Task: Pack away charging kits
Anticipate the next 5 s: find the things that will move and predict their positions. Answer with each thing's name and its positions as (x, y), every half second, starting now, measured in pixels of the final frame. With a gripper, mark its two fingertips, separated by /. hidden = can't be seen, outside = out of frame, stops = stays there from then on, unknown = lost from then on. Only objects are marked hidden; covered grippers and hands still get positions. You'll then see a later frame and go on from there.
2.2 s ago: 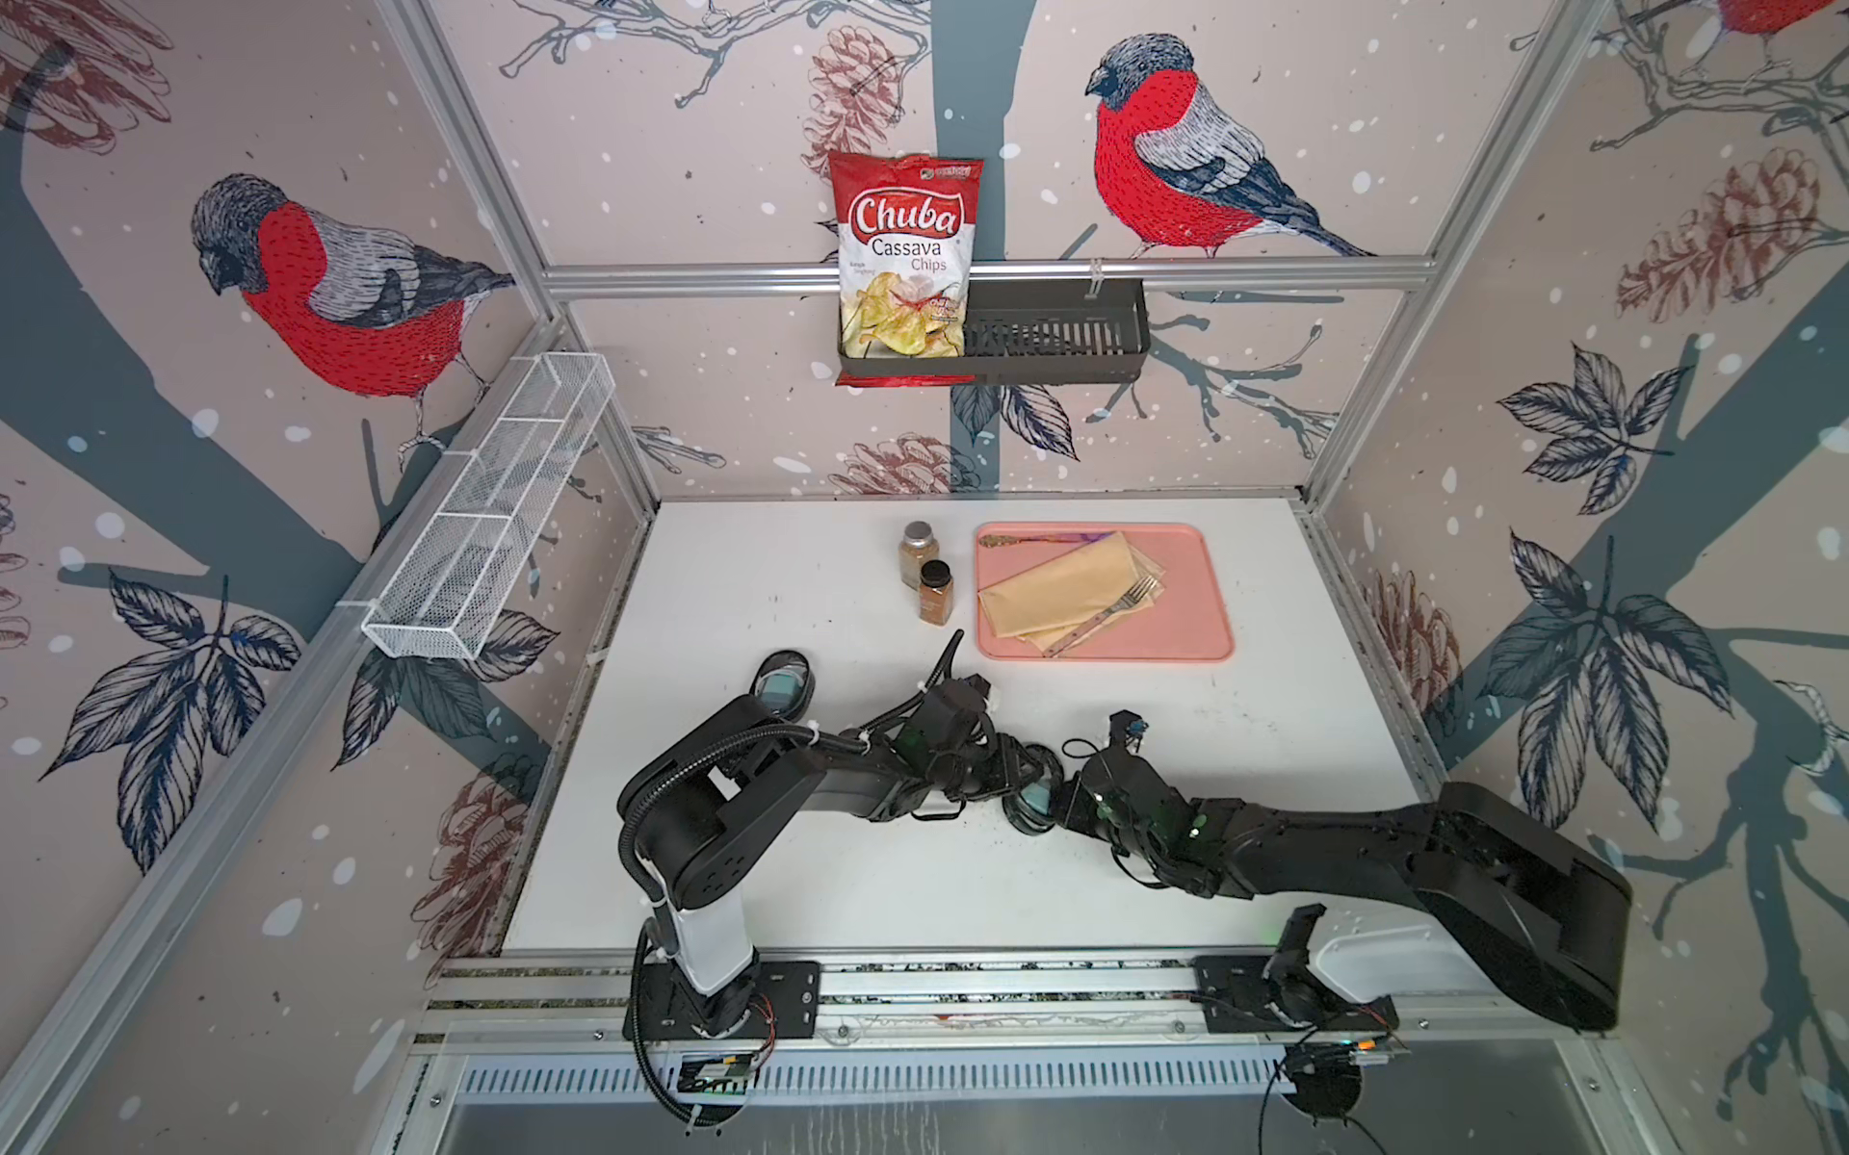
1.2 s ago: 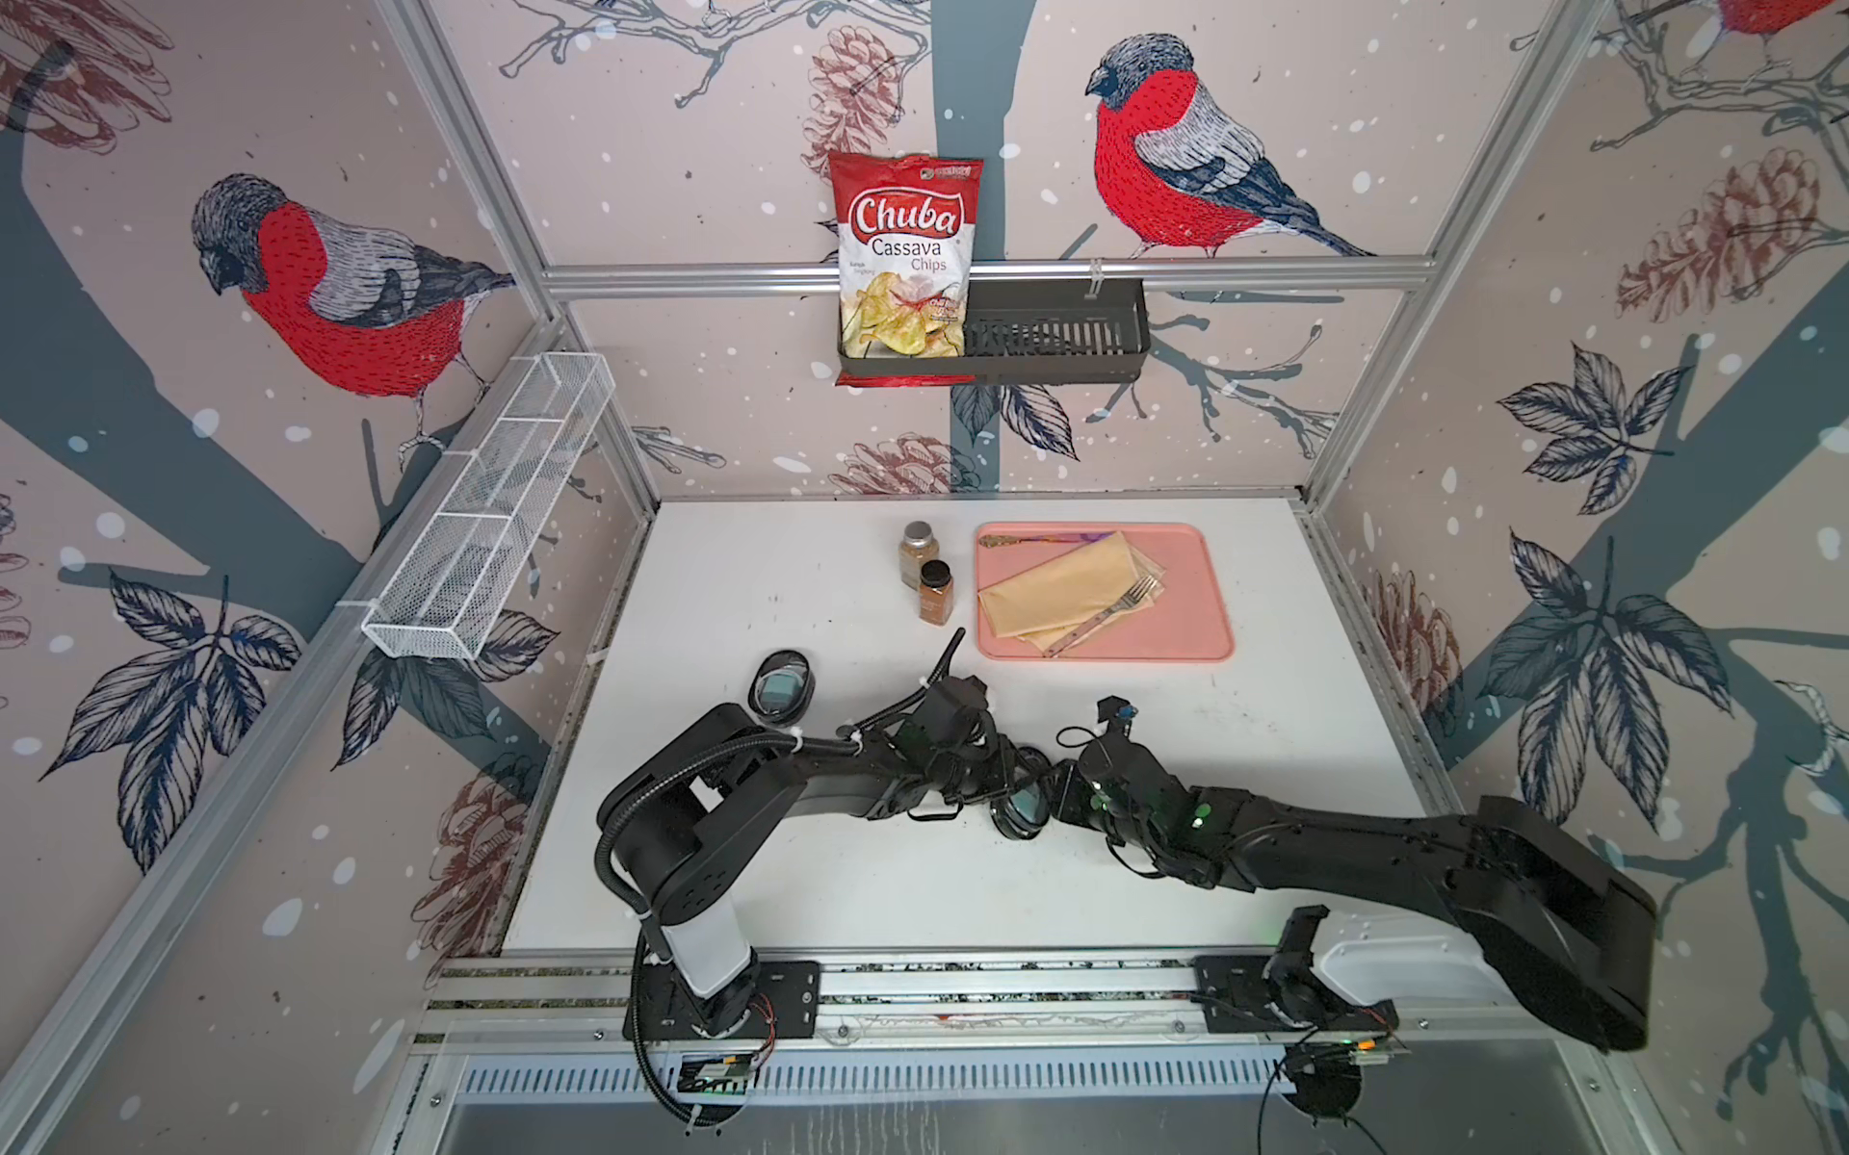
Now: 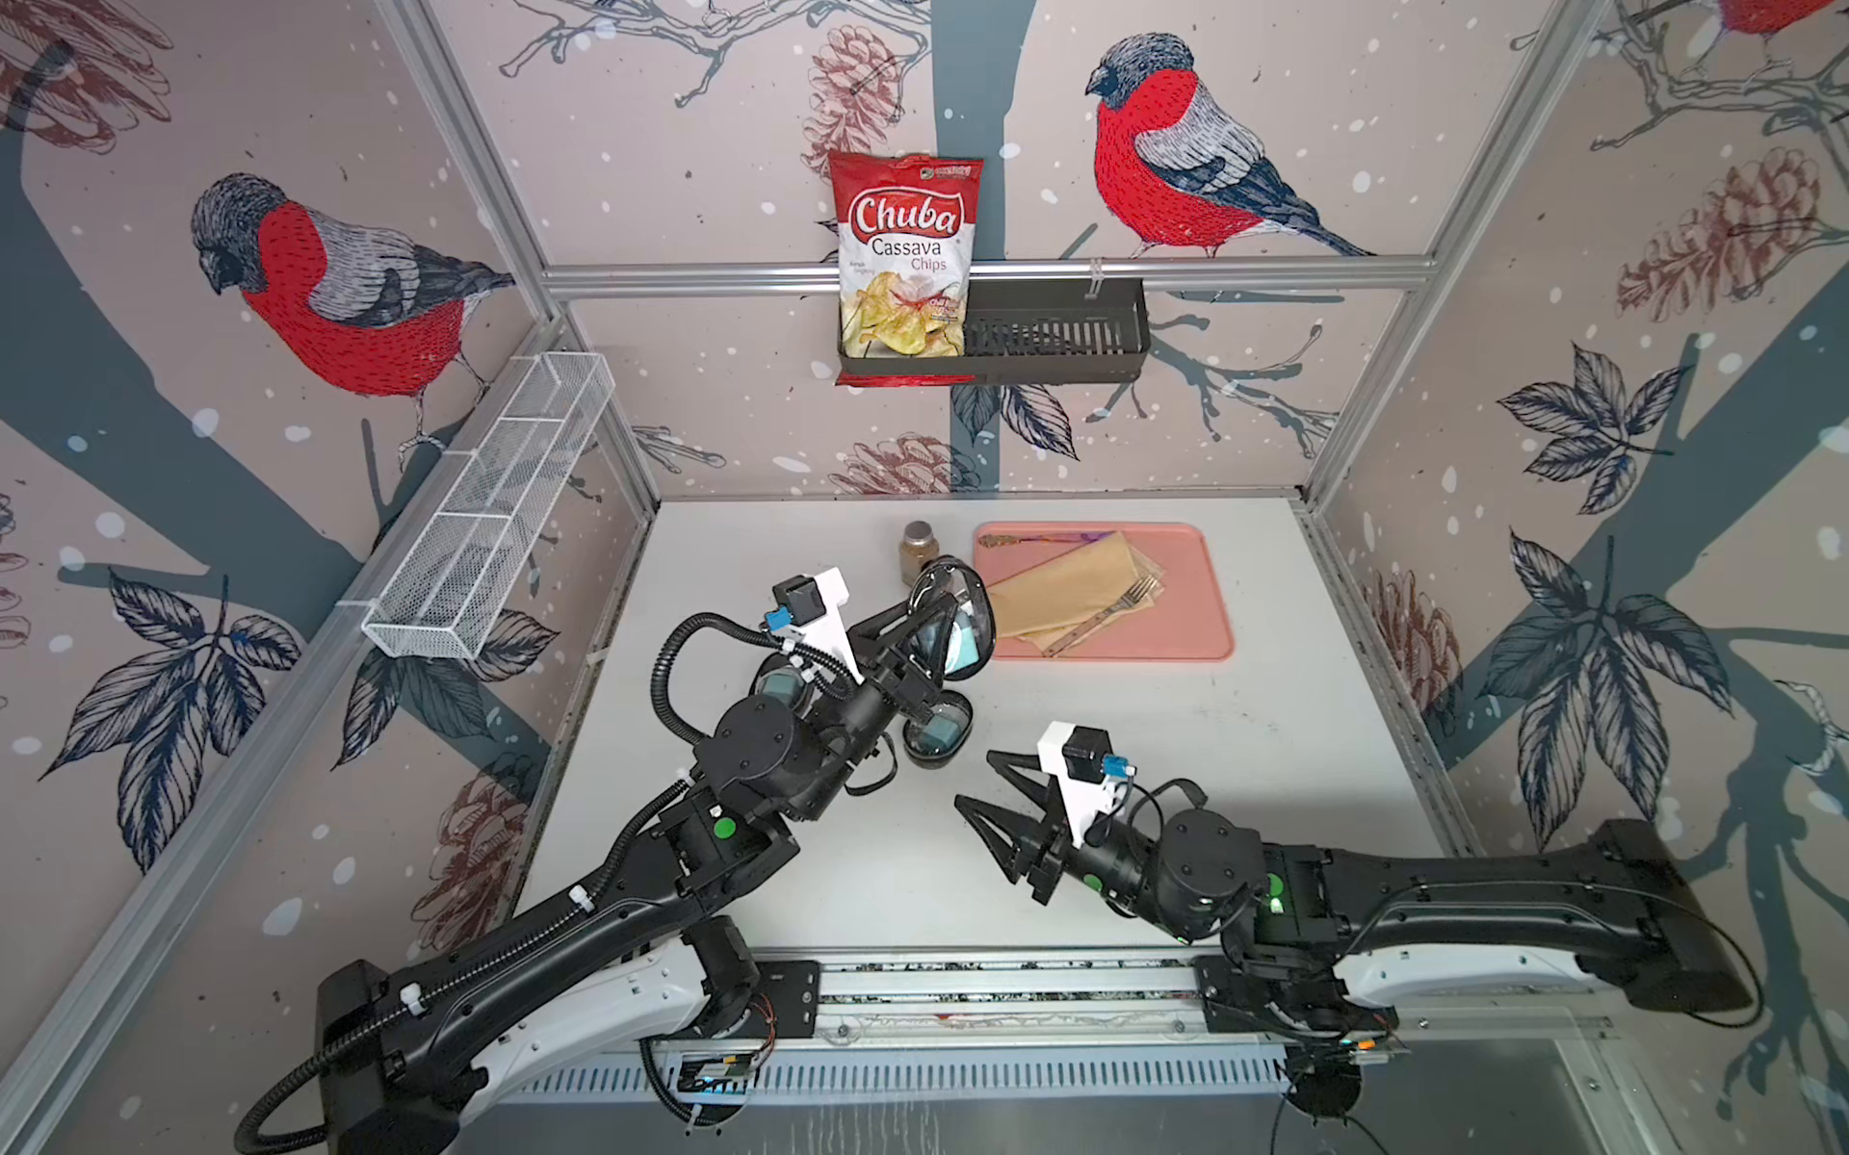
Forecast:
black oval charging kit pouch with teal charger: (956, 621) (959, 624) (952, 620) (942, 624) (925, 643) (911, 664) (895, 674) (904, 669) (912, 697) (930, 718) (953, 721)
robot's left gripper: (934, 594)/(952, 598) (938, 593)/(955, 600) (933, 588)/(951, 594) (925, 592)/(942, 597) (908, 617)/(923, 623) (903, 640)/(913, 650) (913, 651)/(925, 668) (939, 640)/(951, 652) (939, 675)/(956, 687) (964, 715)/(981, 728) (985, 737)/(1000, 751)
robot's right gripper: (958, 800)/(985, 760) (948, 706)/(976, 682) (908, 689)/(928, 673) (915, 679)/(916, 679) (943, 682)/(943, 682) (942, 691)/(942, 690) (929, 693)/(930, 693) (922, 704)/(923, 704) (953, 706)/(953, 706) (969, 700)/(970, 700) (984, 698)/(985, 697)

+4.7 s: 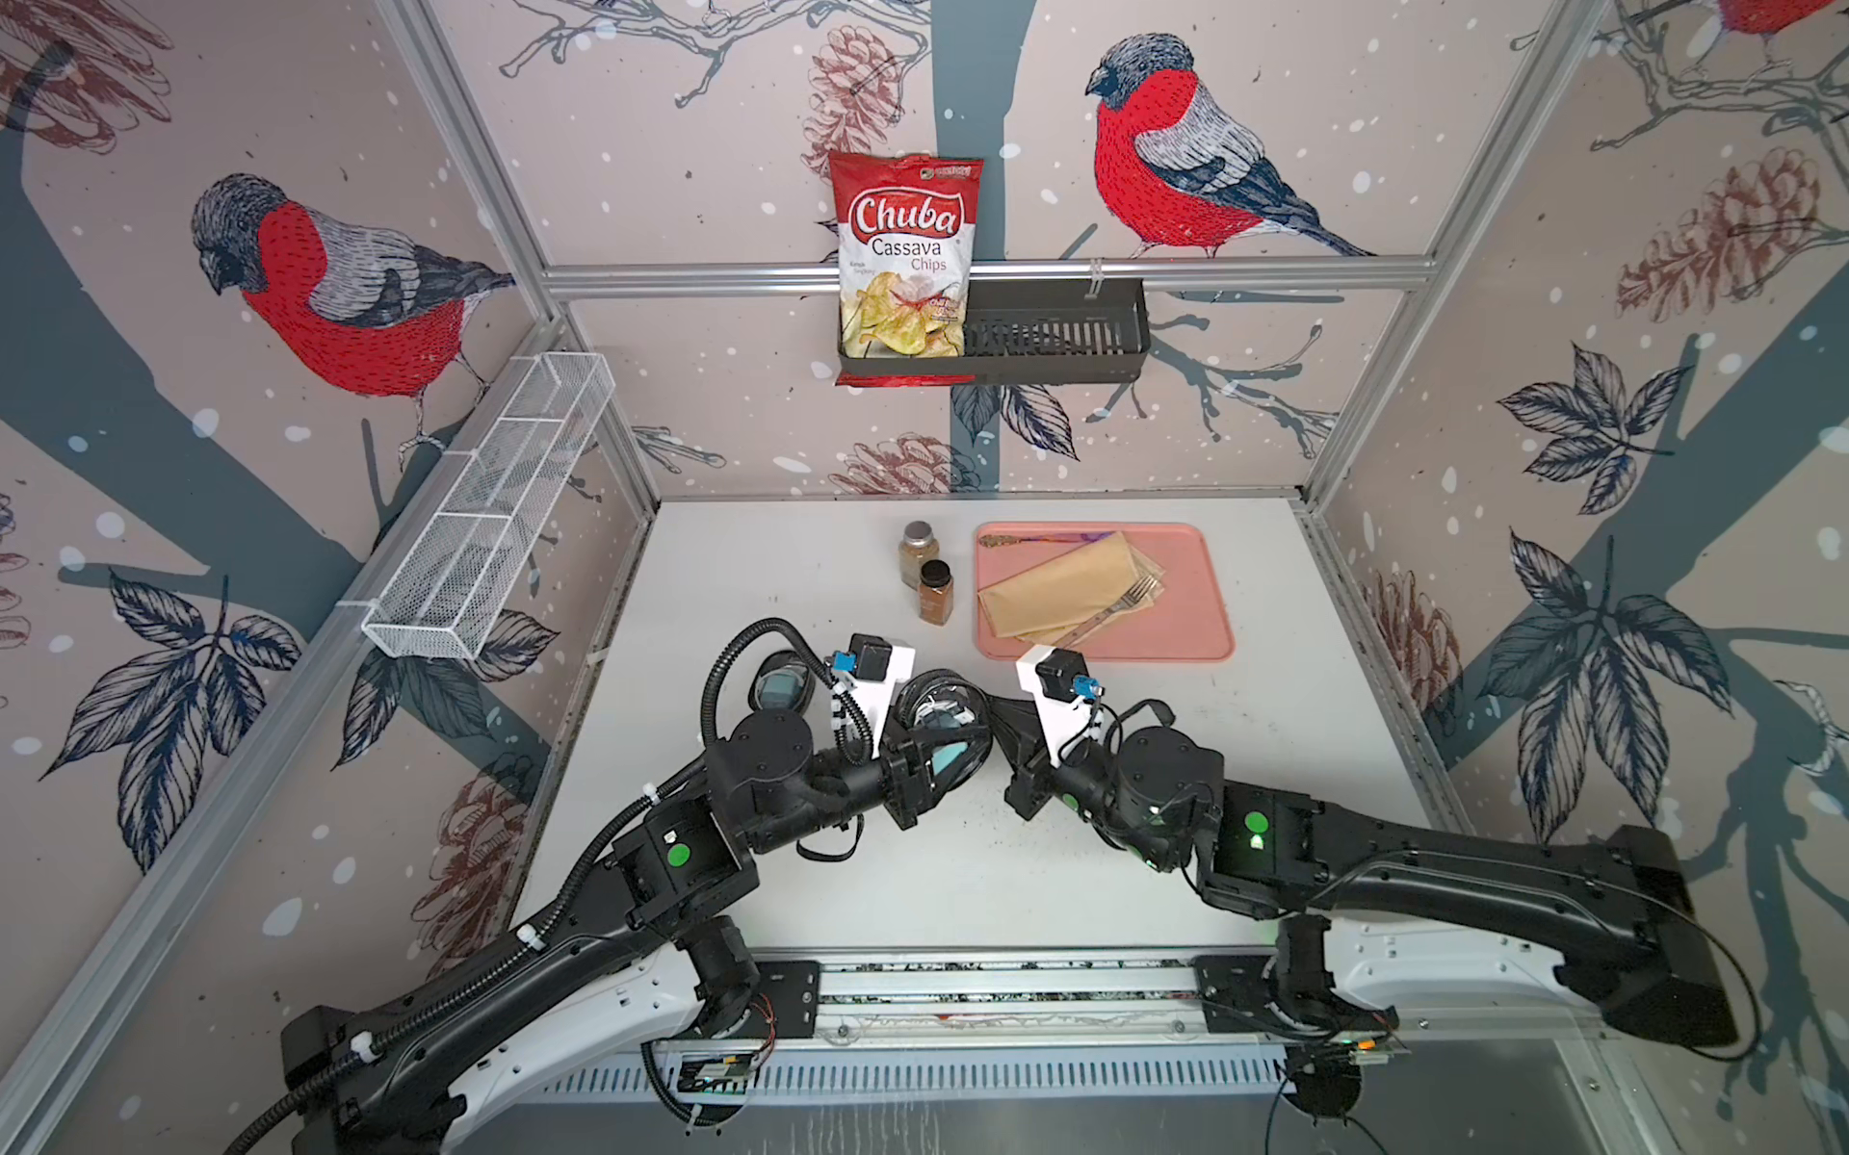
black oval charging kit pouch with teal charger: (942, 728) (964, 714) (979, 712) (975, 708) (957, 700) (939, 709) (941, 707) (946, 703) (948, 704) stops
robot's left gripper: (973, 728)/(989, 741) (992, 739)/(1007, 752) (951, 751)/(984, 785) (916, 719)/(951, 775) (922, 701)/(959, 772) (924, 686)/(955, 744) (936, 687)/(949, 707) (947, 679)/(964, 693) (942, 693)/(963, 705) (955, 706)/(976, 717) (956, 709)/(978, 720)
robot's right gripper: (978, 696)/(979, 696) (988, 693)/(989, 693) (1011, 671)/(1012, 671) (1003, 676)/(1003, 676) (975, 688)/(976, 688) (961, 697)/(962, 697) (961, 708)/(961, 708) (989, 686)/(989, 686) (992, 676)/(993, 676) (1001, 678)/(1001, 677) (996, 660)/(997, 659)

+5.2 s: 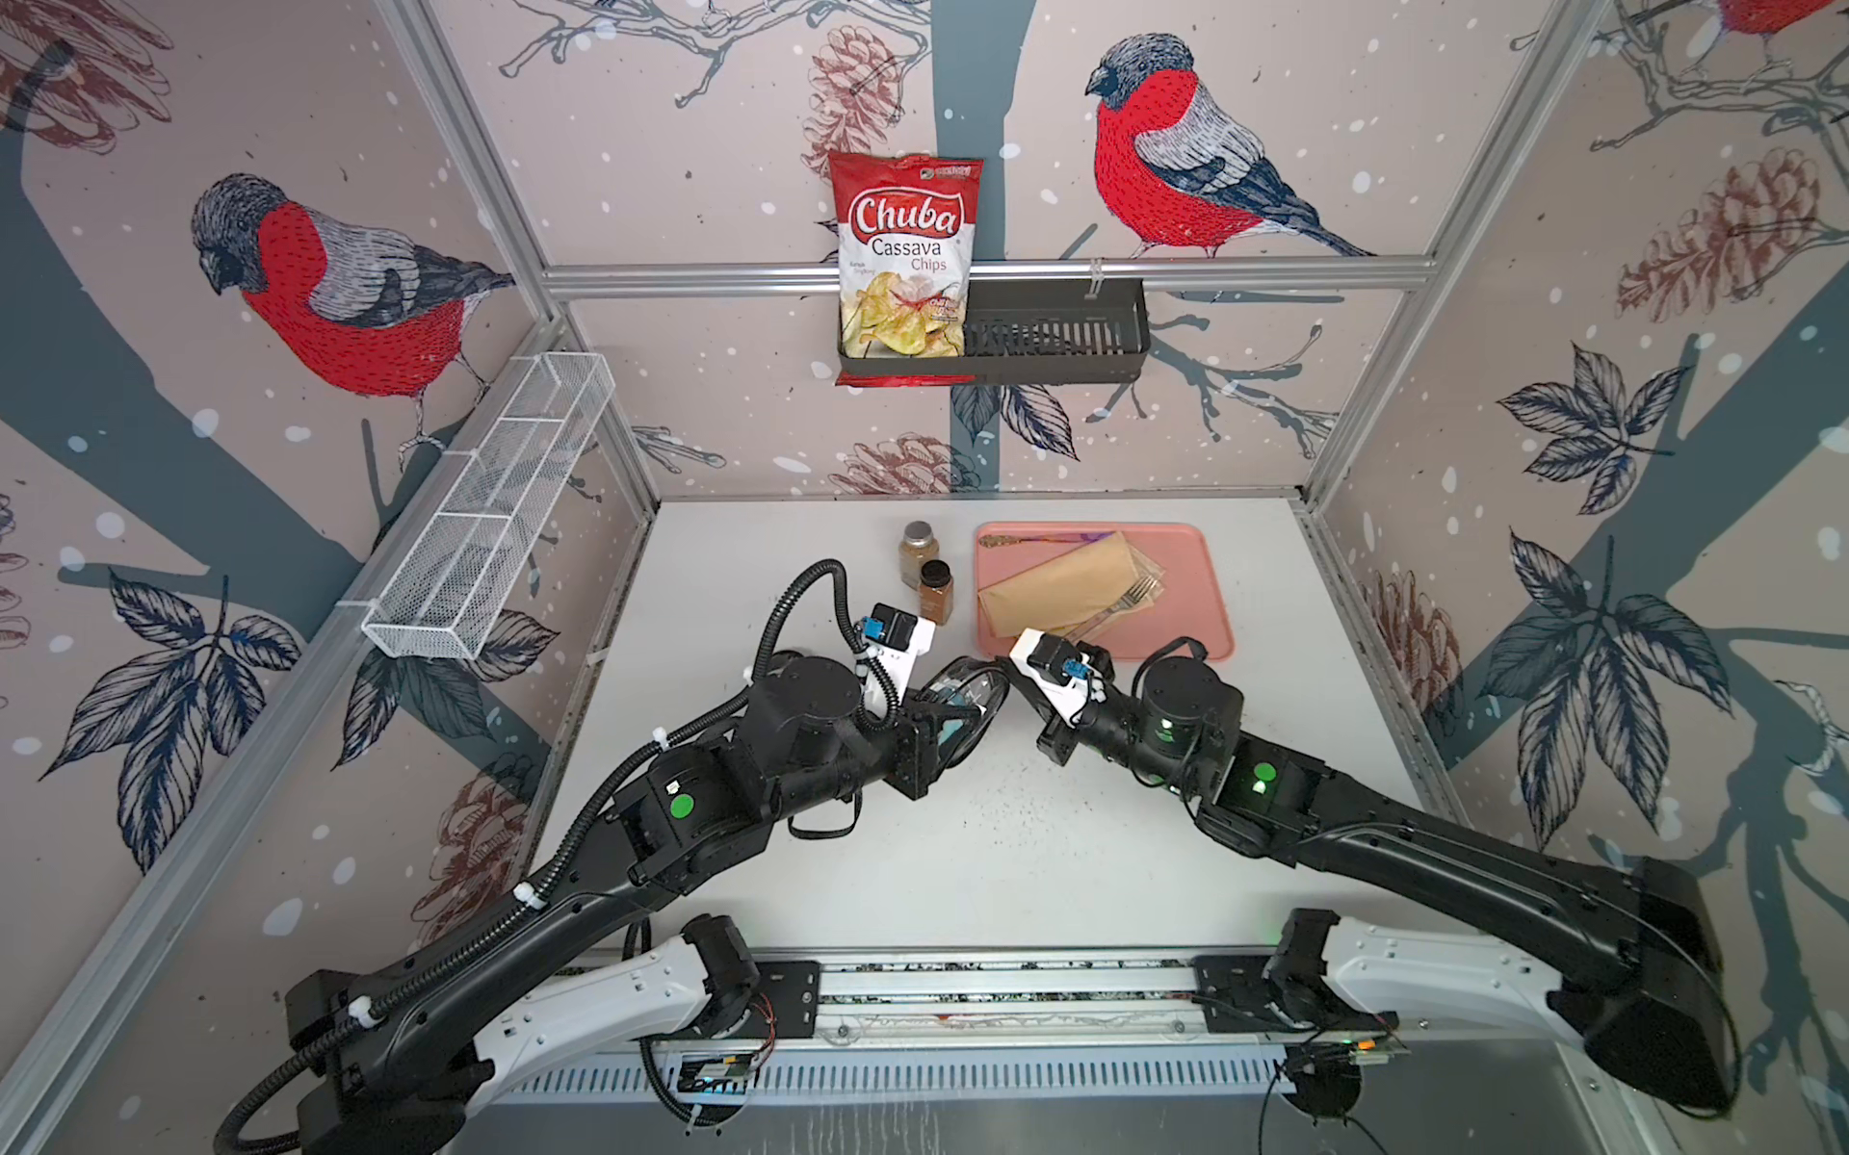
black oval charging kit pouch with teal charger: (959, 713) (968, 722) (971, 728) (979, 741) (979, 745) (978, 749) (976, 747) (977, 740) (978, 708) (979, 676) (972, 664)
robot's left gripper: (957, 710)/(979, 721) (965, 719)/(987, 732) (972, 724)/(994, 736) (977, 739)/(999, 753) (980, 742)/(1003, 755) (978, 739)/(1000, 753) (970, 751)/(992, 766) (958, 733)/(981, 748) (961, 685)/(1006, 713) (955, 676)/(1009, 713) (953, 642)/(1000, 694)
robot's right gripper: (996, 659)/(997, 659) (1009, 667)/(1009, 666) (1003, 662)/(1004, 661) (1019, 689)/(1020, 688) (1015, 688)/(1015, 687) (1013, 678)/(1013, 678) (996, 700)/(996, 699) (999, 684)/(999, 683) (991, 682)/(991, 681) (999, 624)/(999, 623) (1002, 586)/(1003, 586)

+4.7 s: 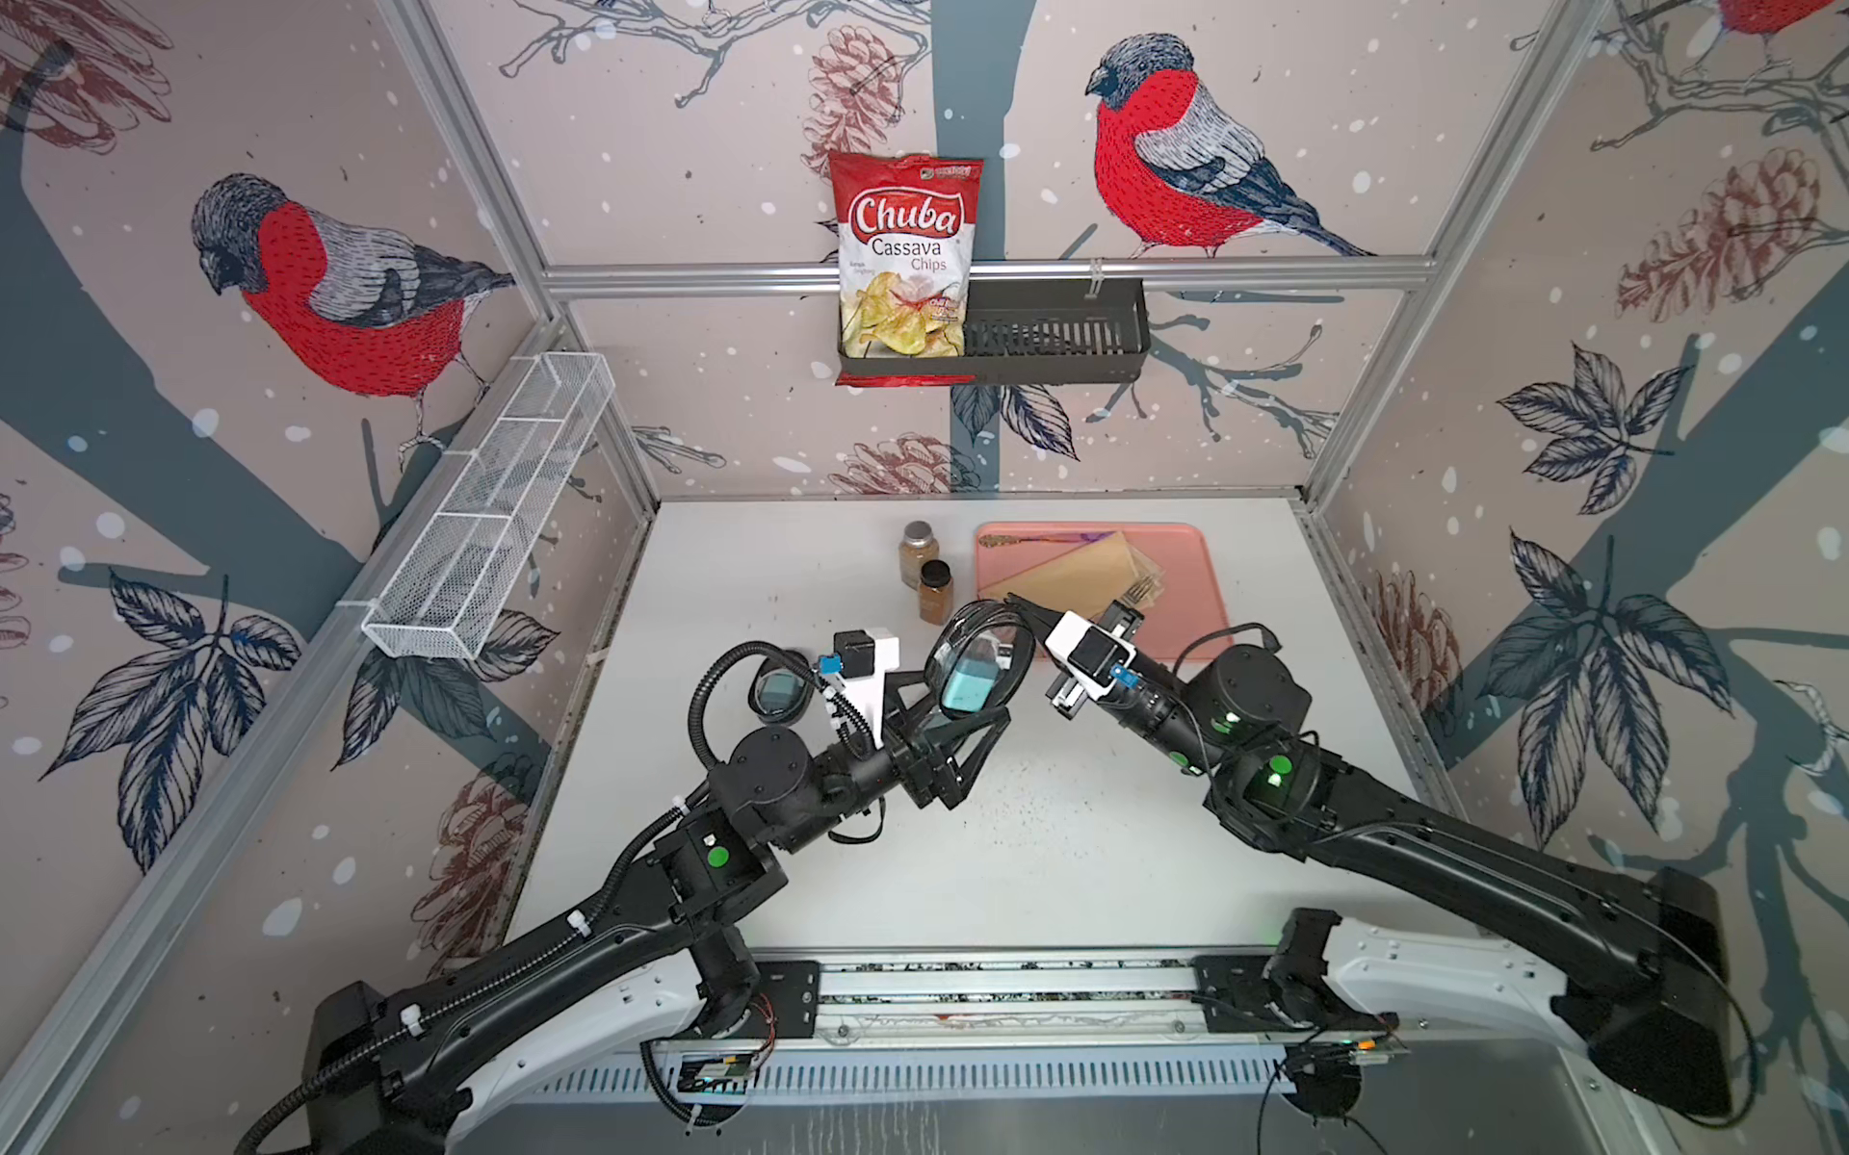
black oval charging kit pouch with teal charger: (979, 661) (965, 666) (950, 672) (942, 679) (976, 682) (1006, 685) (995, 715) (998, 732) (996, 748) (954, 756) (896, 729)
robot's left gripper: (957, 670)/(1005, 711) (952, 621)/(995, 676) (954, 610)/(970, 631) (941, 643)/(958, 661) (996, 654)/(1014, 670) (1019, 656)/(1039, 671) (999, 691)/(1020, 705) (999, 710)/(1020, 726) (1009, 731)/(1028, 748) (964, 745)/(985, 760) (904, 729)/(926, 730)
robot's right gripper: (1004, 601)/(1005, 600) (993, 584)/(993, 583) (984, 586)/(985, 585) (985, 629)/(985, 629) (1017, 646)/(1017, 645) (1037, 644)/(1037, 643) (1029, 677)/(1029, 676) (1040, 683)/(1040, 682) (1031, 699)/(1031, 698) (1024, 717)/(1027, 653) (1082, 684)/(1143, 612)

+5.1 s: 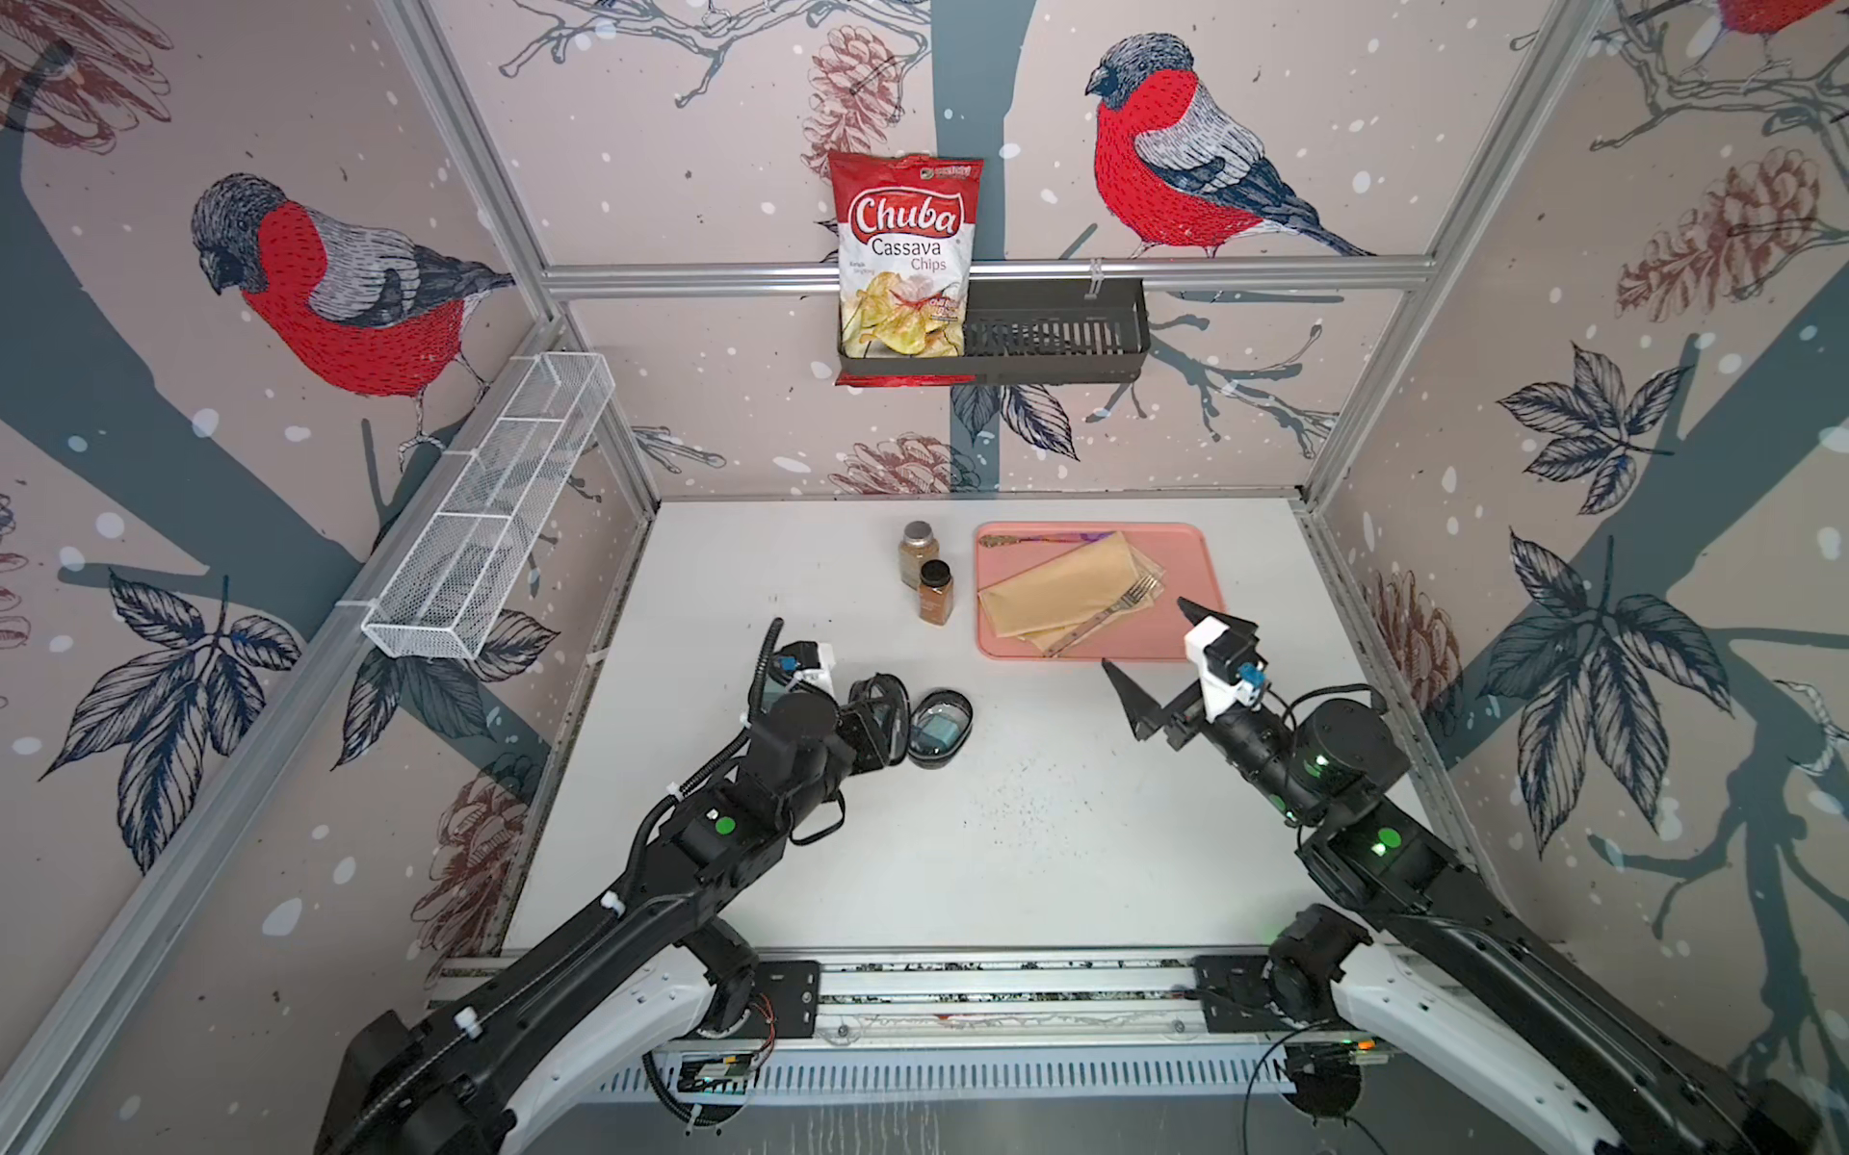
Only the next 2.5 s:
robot's left gripper: (876, 707)/(895, 702) (862, 691)/(877, 680) (877, 694)/(891, 683) (826, 704)/(869, 669) (669, 747)/(727, 695) (682, 660)/(748, 632)
robot's right gripper: (1105, 659)/(1174, 604) (1208, 630)/(1278, 648) (1246, 676)/(1321, 701) (1241, 691)/(1317, 713) (1224, 640)/(1296, 653) (1228, 637)/(1299, 653)

